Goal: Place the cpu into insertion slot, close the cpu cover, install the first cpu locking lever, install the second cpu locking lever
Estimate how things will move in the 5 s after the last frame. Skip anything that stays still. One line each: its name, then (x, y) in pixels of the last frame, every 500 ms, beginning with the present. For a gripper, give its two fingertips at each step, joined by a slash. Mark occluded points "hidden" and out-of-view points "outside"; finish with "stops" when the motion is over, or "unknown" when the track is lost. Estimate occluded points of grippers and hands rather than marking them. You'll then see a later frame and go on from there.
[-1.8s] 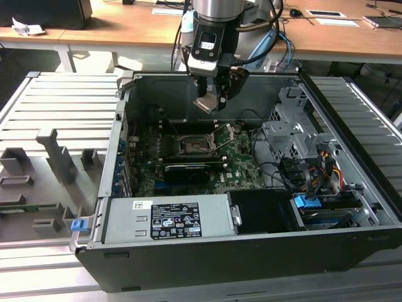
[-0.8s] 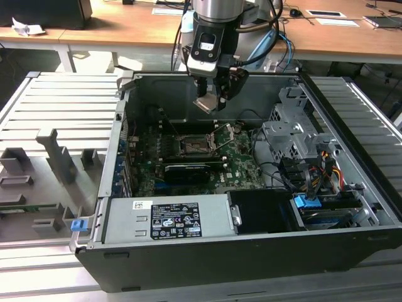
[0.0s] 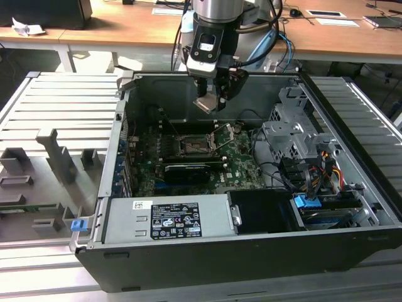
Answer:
square silver cpu: (209, 103) (209, 103) (209, 104) (210, 104) (210, 105) (210, 106) (210, 106) (211, 107) stops
gripper: (218, 111)/(203, 100) (218, 112)/(204, 101) (218, 113)/(205, 102) (218, 115)/(206, 102) (218, 115)/(207, 102) (217, 116)/(208, 103) (217, 117)/(209, 104) (216, 118)/(211, 105) (216, 119)/(212, 105) stops

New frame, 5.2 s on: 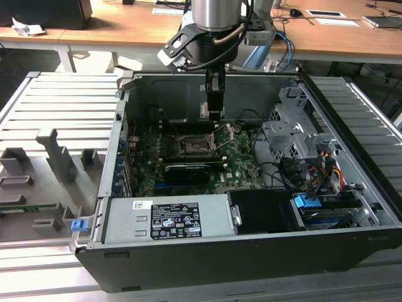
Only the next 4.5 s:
gripper: (214, 122)/(214, 107) (213, 123)/(215, 109) (213, 123)/(216, 110) (212, 124)/(217, 110) (211, 124)/(217, 111) (210, 125)/(218, 112) (210, 125)/(218, 113) stops

